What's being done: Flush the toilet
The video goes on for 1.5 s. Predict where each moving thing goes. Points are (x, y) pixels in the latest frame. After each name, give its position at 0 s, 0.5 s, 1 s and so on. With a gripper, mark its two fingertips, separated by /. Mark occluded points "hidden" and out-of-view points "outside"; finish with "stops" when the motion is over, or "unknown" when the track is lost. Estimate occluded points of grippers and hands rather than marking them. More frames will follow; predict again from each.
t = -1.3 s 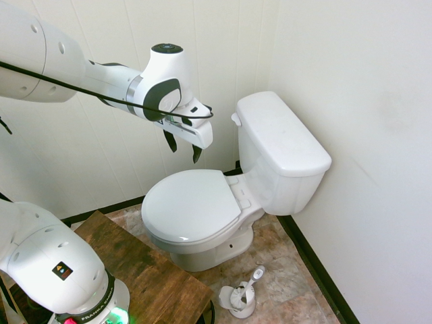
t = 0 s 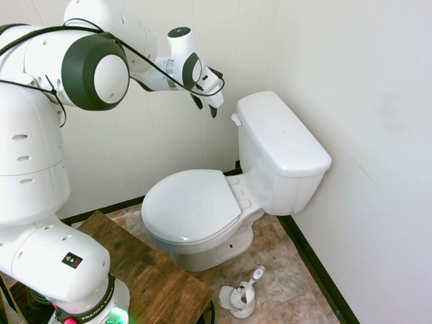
robot gripper: (200, 109)/(213, 118) (217, 109)/(224, 114) (229, 111)/(232, 113) (233, 115)/(235, 116)

